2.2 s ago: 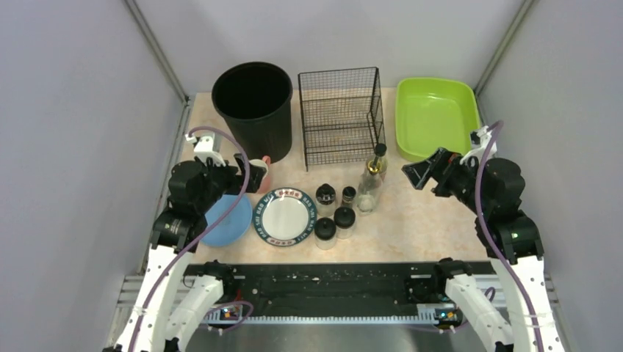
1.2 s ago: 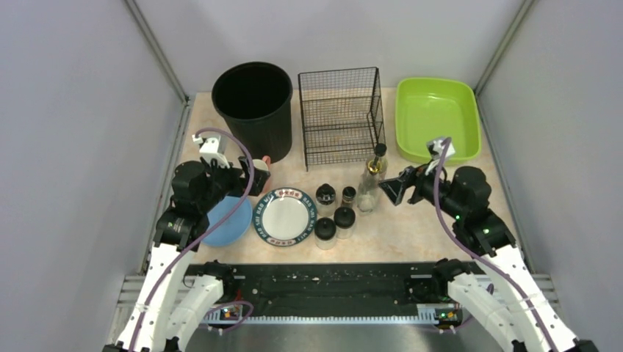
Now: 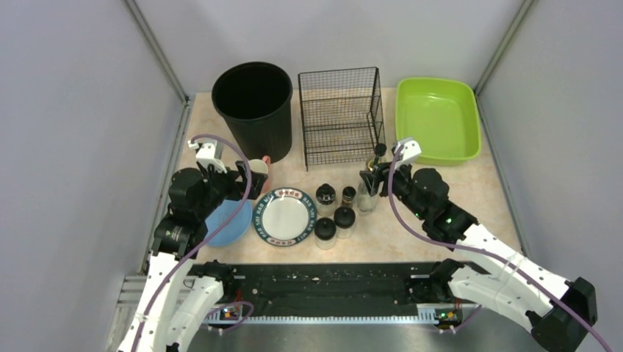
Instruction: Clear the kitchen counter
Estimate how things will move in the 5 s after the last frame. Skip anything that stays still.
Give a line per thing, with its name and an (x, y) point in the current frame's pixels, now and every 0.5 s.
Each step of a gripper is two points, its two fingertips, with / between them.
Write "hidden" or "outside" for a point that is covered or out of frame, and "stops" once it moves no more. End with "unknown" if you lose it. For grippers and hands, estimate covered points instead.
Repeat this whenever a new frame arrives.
clear glass bottle with gold spout: (369, 189) (369, 192) (377, 201) (398, 180) (412, 144) (394, 93) (368, 68) (364, 73) (368, 88) (368, 94) (367, 94)
right gripper: (362, 176)/(380, 167) (364, 176)/(380, 170) (373, 180)/(387, 176) (390, 158)/(405, 154) (404, 122)/(417, 118) (387, 74)/(401, 70) (363, 52)/(377, 48) (360, 54)/(373, 50) (364, 68)/(377, 65) (363, 78)/(377, 74) (366, 75)/(381, 69)

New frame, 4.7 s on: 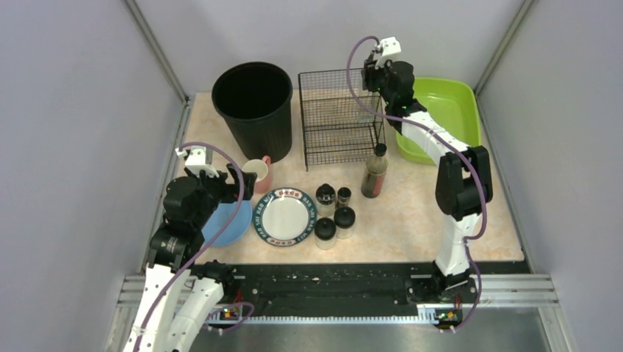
dark sauce bottle with red label: (375, 173) (375, 173) (375, 173) (375, 173) (375, 173) (375, 173) (373, 175) (375, 163) (369, 123) (348, 86) (333, 74)
right gripper: (363, 80)/(377, 76) (369, 71)/(385, 62) (388, 94)/(405, 85) (384, 147)/(399, 135) (374, 159)/(390, 148) (372, 159)/(387, 152) (373, 160)/(386, 155) (374, 146)/(388, 140) (366, 106)/(381, 100) (343, 69)/(356, 64) (324, 57)/(338, 53)

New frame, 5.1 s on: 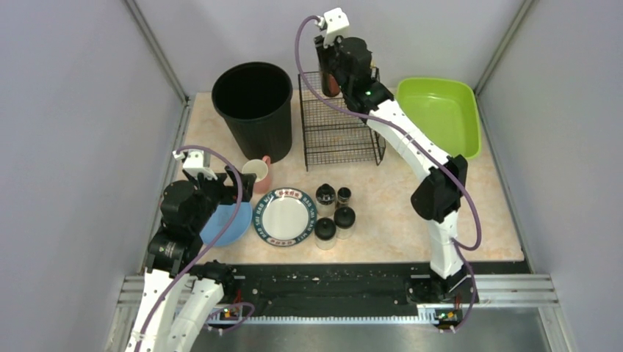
dark sauce bottle with red label: (329, 73) (329, 88) (332, 98) stops
left gripper: (229, 166)/(255, 176) (229, 166)/(255, 176) (229, 166)/(255, 176) (230, 166)/(255, 176) (230, 166)/(255, 176) (229, 166)/(254, 175) (228, 165)/(253, 174) (225, 164)/(250, 173) (219, 168)/(243, 177) stops
right gripper: (319, 56)/(334, 53) (319, 71)/(333, 67) (325, 79)/(339, 76) (325, 78)/(343, 74) (320, 78)/(343, 71) (351, 125)/(370, 115) (369, 184)/(386, 172) (364, 215)/(365, 190) (356, 231)/(348, 204) (345, 234)/(339, 206) (335, 226)/(340, 206)

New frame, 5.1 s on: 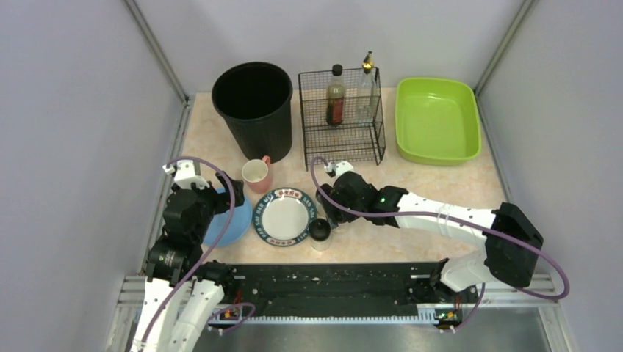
glass jar with black lid: (340, 217) (342, 217) (353, 213) (365, 180) (341, 126) (314, 105) (316, 112) (317, 122) (318, 128) stops
right gripper: (333, 223)/(342, 206) (335, 223)/(344, 206) (346, 219)/(355, 202) (358, 188)/(367, 169) (333, 132)/(346, 116) (306, 109)/(321, 96) (306, 114)/(323, 103) (307, 121)/(325, 112) (308, 125)/(327, 117) (313, 123)/(334, 113) (325, 126)/(343, 110)

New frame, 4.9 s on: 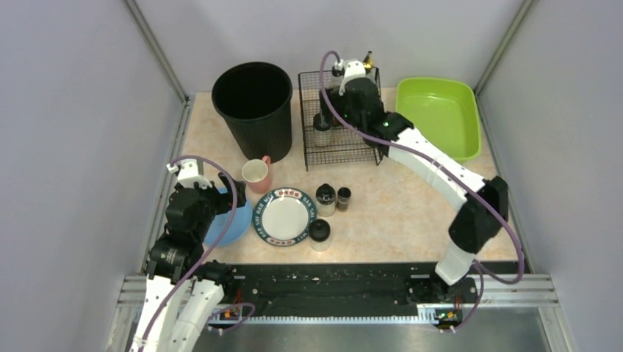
glass jar with black spouted lid: (326, 200) (326, 200) (326, 200) (326, 200) (326, 200) (326, 200) (321, 181) (323, 148) (335, 112) (337, 106) (342, 114)
right gripper: (324, 119)/(344, 105) (327, 169)/(332, 144) (319, 192)/(326, 170) (315, 199)/(330, 183) (317, 202)/(331, 188) (317, 202)/(331, 189) (313, 183)/(326, 169) (315, 150)/(327, 135) (326, 113)/(339, 99) (328, 106)/(342, 94) (332, 113)/(348, 103)

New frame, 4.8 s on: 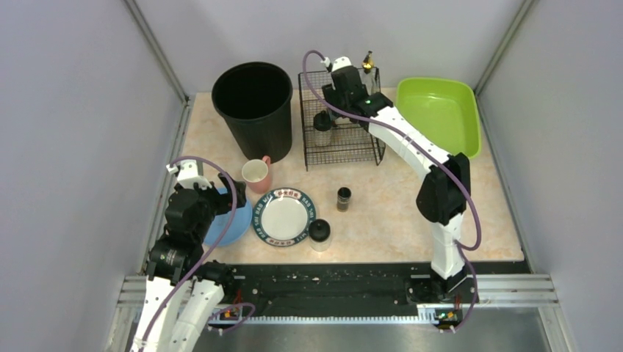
glass jar with black spouted lid: (340, 110) (346, 123) stops
glass jar with black lid: (319, 234) (319, 234) (319, 234) (319, 234) (319, 234) (319, 234) (319, 234) (319, 234) (319, 234) (315, 222) (311, 204)
right gripper: (330, 109)/(346, 98) (337, 120)/(353, 113) (337, 122)/(356, 115) (342, 111)/(364, 104) (342, 131)/(359, 115) (327, 192)/(327, 168) (320, 239)/(306, 214) (321, 252)/(307, 224) (323, 248)/(308, 225) (319, 231)/(304, 210) (313, 212)/(298, 192)

